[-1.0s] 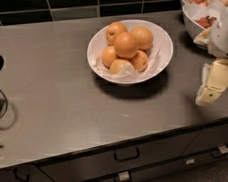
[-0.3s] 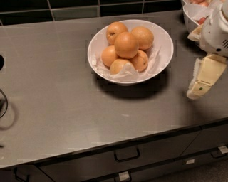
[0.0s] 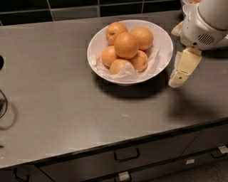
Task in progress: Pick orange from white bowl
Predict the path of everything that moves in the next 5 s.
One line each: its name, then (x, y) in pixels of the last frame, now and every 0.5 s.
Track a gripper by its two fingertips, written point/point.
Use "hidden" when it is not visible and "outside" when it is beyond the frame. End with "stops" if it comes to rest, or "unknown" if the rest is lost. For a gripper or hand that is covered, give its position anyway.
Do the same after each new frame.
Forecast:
robot gripper: (173, 85)/(173, 33) (169, 82)/(169, 30) (159, 72)/(159, 21) (150, 65)/(152, 15) (144, 65)/(148, 16) (140, 66)/(144, 20) (136, 67)/(140, 22) (132, 68)/(137, 24) (130, 67)/(134, 27) (124, 63)/(129, 28) (123, 61)/(129, 29)

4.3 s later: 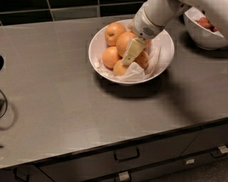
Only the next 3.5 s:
orange: (128, 45) (128, 45) (128, 45) (128, 45) (128, 45) (128, 42) (128, 37) (129, 32)
robot gripper: (124, 63)/(129, 27) (124, 61)/(129, 29) (123, 60)/(129, 30) (122, 58)/(129, 31) (122, 58)/(129, 31) (122, 56)/(128, 28) (123, 52)/(128, 24) (123, 48)/(129, 20)

